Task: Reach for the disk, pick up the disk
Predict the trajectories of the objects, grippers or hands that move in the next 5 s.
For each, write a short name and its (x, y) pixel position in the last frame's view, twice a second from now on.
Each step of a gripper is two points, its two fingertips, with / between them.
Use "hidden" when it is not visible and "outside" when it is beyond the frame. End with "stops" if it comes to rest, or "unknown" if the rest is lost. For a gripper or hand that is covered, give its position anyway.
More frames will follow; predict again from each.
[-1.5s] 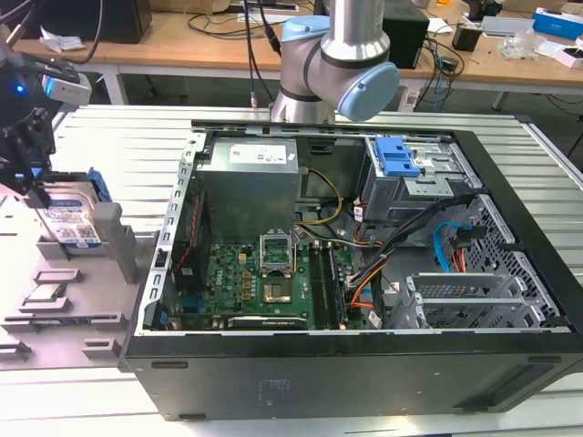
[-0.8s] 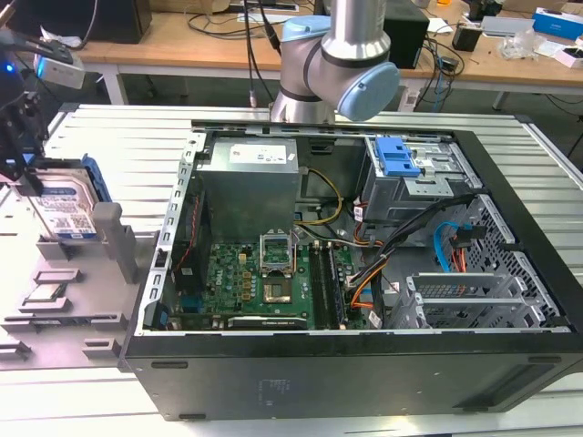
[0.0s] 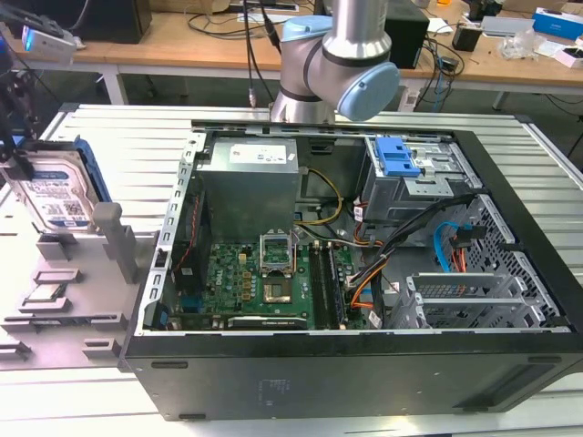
hard disk in blue caddy: (62, 188) (57, 179) (53, 170) (48, 161) (44, 152) (40, 145) (37, 136) (33, 127) (30, 118) (26, 108) (24, 101)
black robot gripper: (21, 178)/(26, 165) (16, 168)/(22, 156) (11, 159)/(17, 147) (5, 149)/(12, 137) (0, 139)/(6, 127) outside outside outside outside outside outside

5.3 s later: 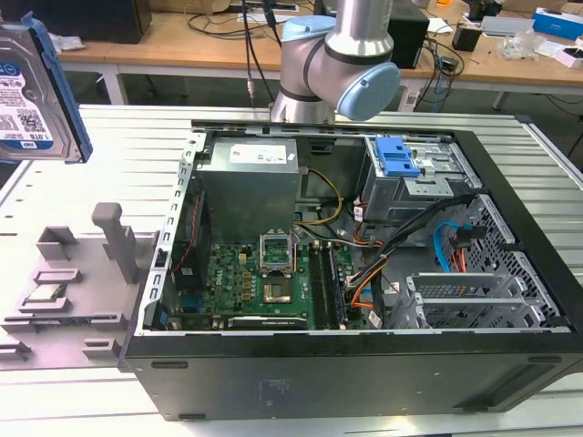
hard disk in blue caddy: (22, 95) (19, 87) (16, 79) (13, 70) (11, 60) (8, 51) (5, 42) (3, 34) (2, 28) (1, 25) (6, 24)

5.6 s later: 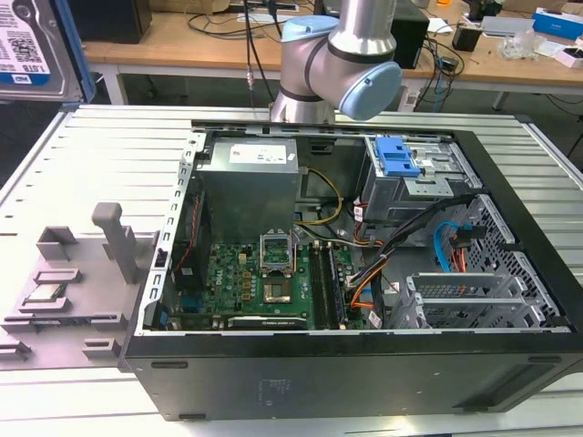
hard disk in blue caddy: (22, 25) (33, 26) (44, 28) (55, 30) (68, 34) (81, 38) (90, 44) (98, 47) (106, 52) (114, 62) (121, 72)
black robot gripper: outside outside outside outside outside outside outside outside (61, 16)/(69, 5) (70, 30)/(78, 18) (79, 44)/(87, 31)

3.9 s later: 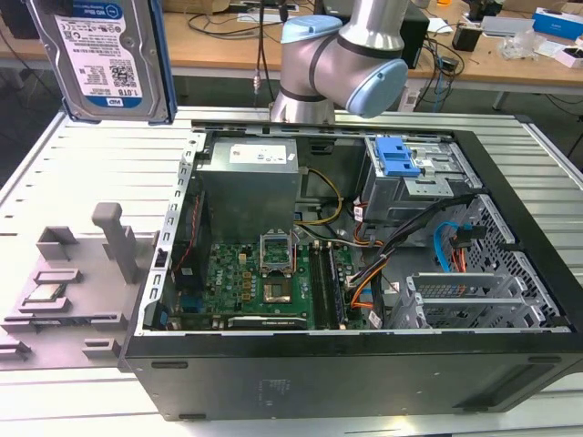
hard disk in blue caddy: (105, 50) (112, 60) (119, 70) (127, 80) (133, 89) (140, 93) (149, 95) (159, 95) (172, 95) (186, 96) (201, 96)
black robot gripper: (59, 14)/(67, 3) (68, 27)/(76, 16) (77, 41)/(85, 29) (87, 55)/(94, 42) (95, 66)/(102, 53) (104, 71)/(110, 57) (114, 73)/(121, 60) (126, 74)/(132, 60) (139, 74)/(145, 61) (155, 75)/(160, 62) (171, 76)/(176, 62)

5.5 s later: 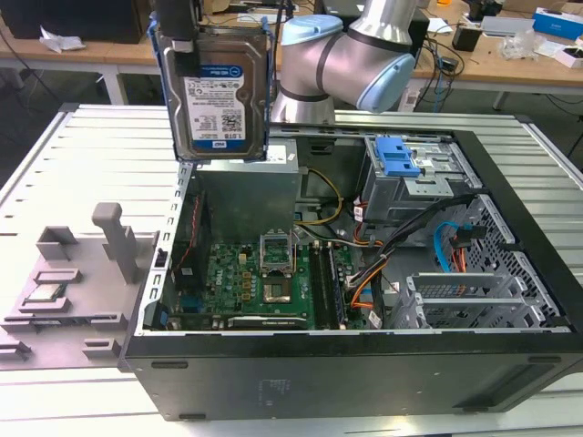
hard disk in blue caddy: (215, 96) (230, 96) (244, 97) (257, 97) (269, 97) (285, 98) (306, 98) (317, 99) (326, 100) (334, 102) (343, 103)
black robot gripper: (188, 76)/(191, 63) (203, 76)/(206, 63) (218, 77)/(220, 63) (231, 77)/(233, 64) (245, 77)/(246, 64) (262, 78)/(263, 64) (285, 79)/(285, 65) (297, 80)/(297, 67) (306, 81)/(306, 68) (315, 83)/(315, 69) (324, 84)/(323, 70)

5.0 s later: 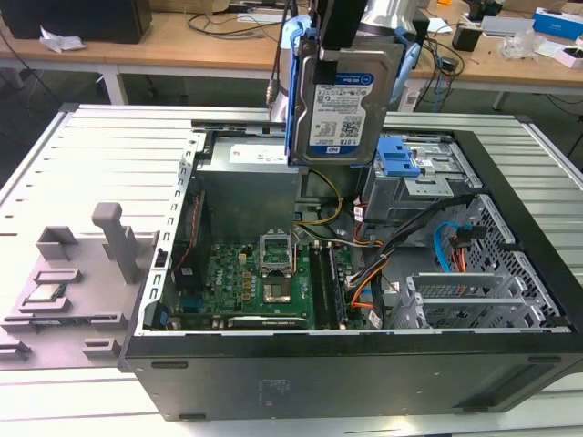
hard disk in blue caddy: (343, 103) (345, 108) (346, 113) (348, 119) (349, 124) (351, 130) (353, 136) (354, 141) (356, 147) (359, 154) (361, 159)
black robot gripper: (324, 84)/(323, 70) (326, 89)/(324, 75) (327, 94)/(325, 79) (328, 100)/(326, 85) (329, 105)/(328, 91) (331, 111)/(329, 96) (332, 117)/(330, 102) (333, 123)/(331, 107) (335, 129)/(333, 113) (337, 136)/(335, 120) (339, 142)/(336, 126)

